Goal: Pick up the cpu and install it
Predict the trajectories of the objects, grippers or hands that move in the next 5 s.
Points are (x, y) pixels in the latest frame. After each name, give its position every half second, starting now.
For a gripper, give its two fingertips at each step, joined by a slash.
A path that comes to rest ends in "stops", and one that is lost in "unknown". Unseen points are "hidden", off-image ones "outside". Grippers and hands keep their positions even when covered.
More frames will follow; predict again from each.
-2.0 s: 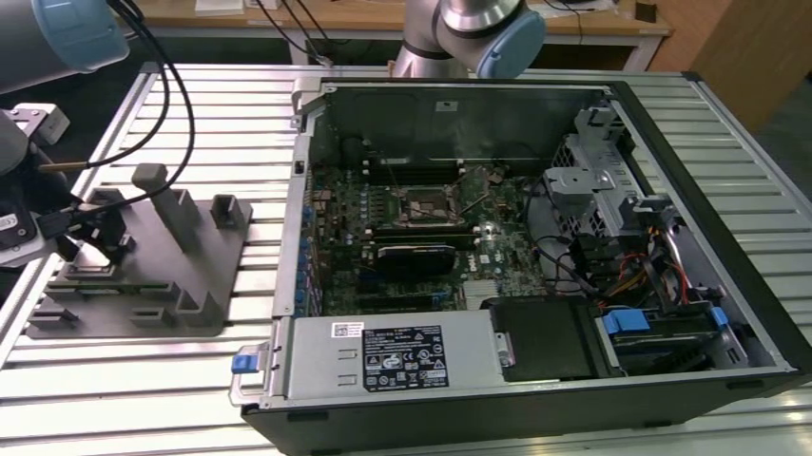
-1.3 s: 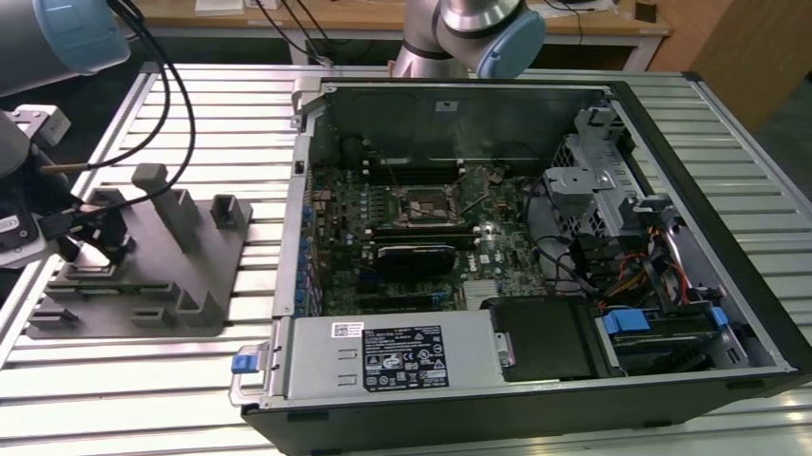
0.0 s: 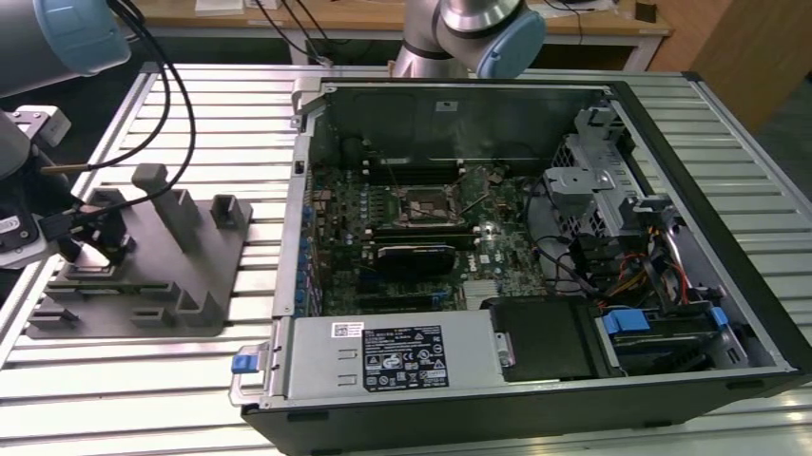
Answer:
silver CPU chip: (93, 257) (93, 257) (90, 255) (84, 248) (78, 242) (71, 235) (61, 226) (51, 217) (40, 206) (29, 195) (20, 183)
gripper: (119, 257)/(79, 256) (117, 257)/(83, 256) (116, 256)/(81, 255) (111, 250)/(75, 249) (104, 243)/(68, 242) (97, 234)/(60, 233) (89, 225)/(50, 224) (80, 216)/(41, 214) (71, 205)/(30, 204) (62, 195)/(20, 194) (52, 184)/(9, 183)

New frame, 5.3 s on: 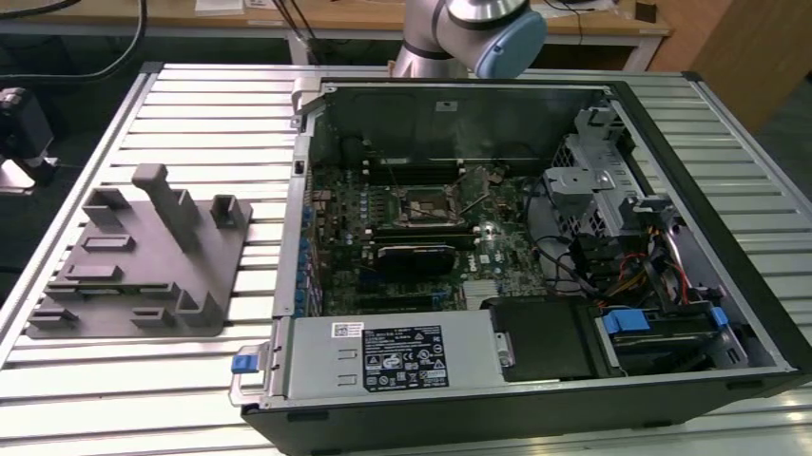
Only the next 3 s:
silver CPU chip: (14, 176) (5, 162) hidden hidden hidden hidden hidden
gripper: (46, 177)/(2, 176) (35, 165)/outside (24, 151)/outside (11, 137)/outside (1, 126)/outside outside outside

